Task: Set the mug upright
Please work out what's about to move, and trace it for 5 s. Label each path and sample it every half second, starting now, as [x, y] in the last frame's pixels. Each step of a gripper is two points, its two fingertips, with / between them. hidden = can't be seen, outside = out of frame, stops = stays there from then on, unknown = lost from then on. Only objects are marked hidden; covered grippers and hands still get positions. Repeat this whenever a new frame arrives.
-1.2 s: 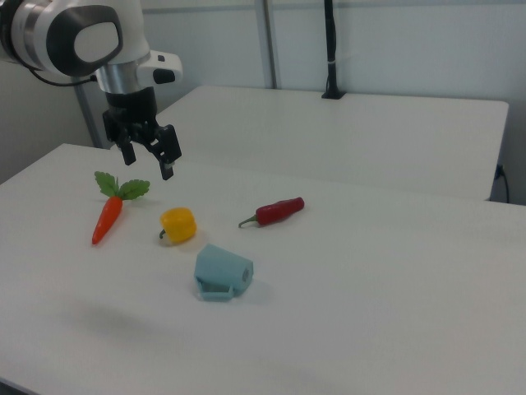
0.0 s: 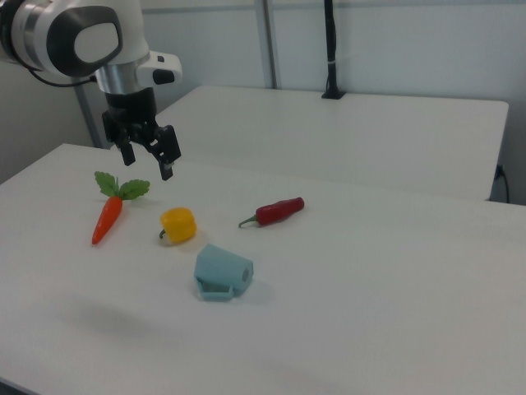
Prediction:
gripper: [155, 182]/[120, 169] [157, 185]/[121, 173] [170, 188]/[133, 181] [171, 186]/[139, 188] [181, 217]/[157, 222] [192, 243]/[170, 251] [197, 252]/[176, 261] [208, 251]/[186, 263] [219, 252]/[197, 265] [225, 258]/[206, 270] [224, 259]/[219, 263]

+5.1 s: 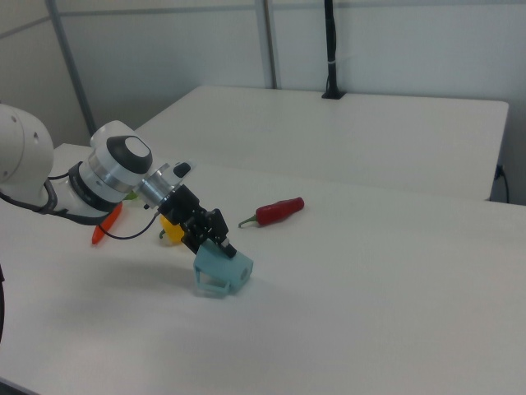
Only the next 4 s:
light blue mug: [223, 267] [199, 262] [175, 256] [152, 250] [155, 257] stops
gripper: [224, 259]/[219, 263] [206, 262]/[204, 263] [175, 255]/[173, 256] [162, 259]/[159, 259] [169, 266]/[166, 266] [168, 270]/[163, 269] [181, 262]/[149, 261] [176, 221]/[135, 220] [165, 181]/[121, 174]

